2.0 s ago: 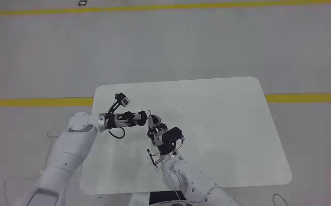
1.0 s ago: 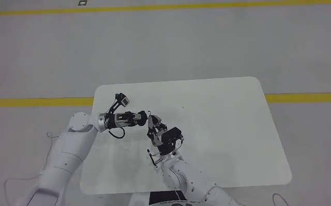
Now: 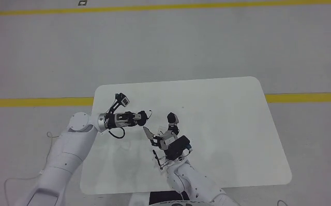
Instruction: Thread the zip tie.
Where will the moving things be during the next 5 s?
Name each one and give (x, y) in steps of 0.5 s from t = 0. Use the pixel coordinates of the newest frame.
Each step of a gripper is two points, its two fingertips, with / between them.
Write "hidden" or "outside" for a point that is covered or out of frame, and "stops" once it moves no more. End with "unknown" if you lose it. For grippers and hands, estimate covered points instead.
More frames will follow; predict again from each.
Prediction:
black zip tie: (149, 116) (145, 112) (141, 109) (139, 108) (139, 103) (141, 102) (142, 102) (142, 102) (142, 102) (141, 104) (142, 106)
black zip tie: (142, 119) (138, 117) (135, 116) (133, 116) (134, 112) (136, 111) stops
robot's left gripper: (147, 118)/(147, 117) (147, 118)/(147, 117) (138, 113)/(138, 113) (138, 112)/(138, 112) (138, 110)/(138, 110) (141, 108)/(141, 108) stops
robot's right gripper: (143, 129)/(173, 113) (143, 128)/(175, 112) (145, 129)/(175, 108) (146, 126)/(174, 104) (144, 124)/(170, 100) (142, 124)/(166, 99) (143, 117)/(152, 106) (141, 116)/(146, 109) (141, 115)/(145, 110) (143, 112)/(144, 112) (145, 111)/(146, 110)

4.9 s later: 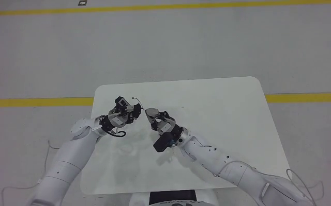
black zip tie: (141, 106) (143, 107) (144, 108) (145, 108) (147, 108) (150, 108) stops
robot's right gripper: (145, 111)/(145, 111) (148, 109)/(149, 109) (150, 109)/(150, 109) (150, 110)/(151, 109) (150, 110)/(151, 109) (154, 109)/(154, 108) stops

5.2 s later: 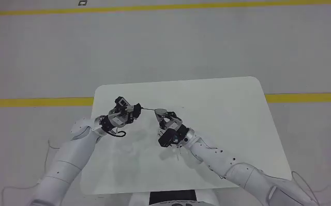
black zip tie: (152, 109) (152, 110) (152, 110) (146, 113) (141, 115) stops
robot's right gripper: (154, 111)/(155, 110) (154, 111)/(155, 111) (155, 112)/(155, 111) (155, 112)/(155, 111) (155, 112)/(155, 112) (154, 114)/(158, 108) (153, 122)/(175, 99) (174, 118)/(200, 95) (189, 119)/(211, 95) stops

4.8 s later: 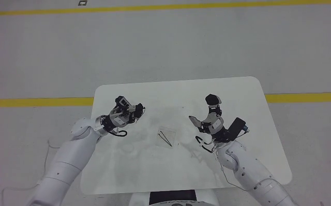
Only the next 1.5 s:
black zip tie: (142, 115) (138, 117) (134, 118) (131, 119)
black zip tie: (139, 110) (135, 113) (131, 115) (128, 117)
robot's left gripper: (143, 108)/(143, 108) (137, 113)/(137, 113) (132, 114)/(132, 114) (132, 115)/(132, 115)

